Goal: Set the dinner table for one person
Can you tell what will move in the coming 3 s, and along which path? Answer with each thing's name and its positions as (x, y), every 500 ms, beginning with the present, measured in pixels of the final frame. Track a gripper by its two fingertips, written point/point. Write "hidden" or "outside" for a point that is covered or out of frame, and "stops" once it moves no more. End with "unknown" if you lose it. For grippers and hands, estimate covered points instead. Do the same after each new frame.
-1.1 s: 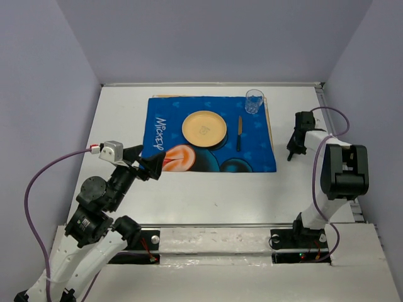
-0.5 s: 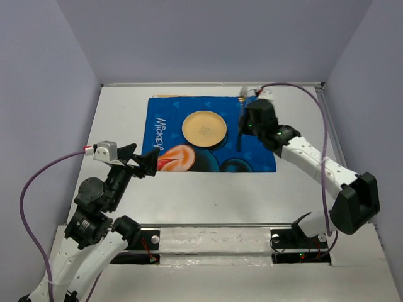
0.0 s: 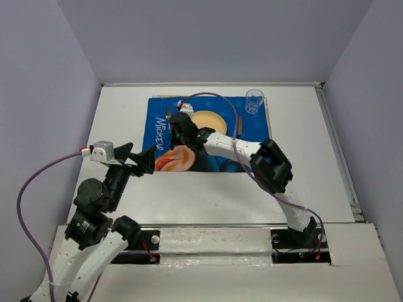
gold fork with dark handle: (170, 128) (169, 133) (168, 136) stops
robot's right gripper: (172, 136)/(172, 136) (168, 141)/(169, 141) (168, 142)/(169, 142) (166, 144)/(171, 145) (164, 141)/(169, 142) (168, 127)/(186, 127) (245, 142)/(261, 135)

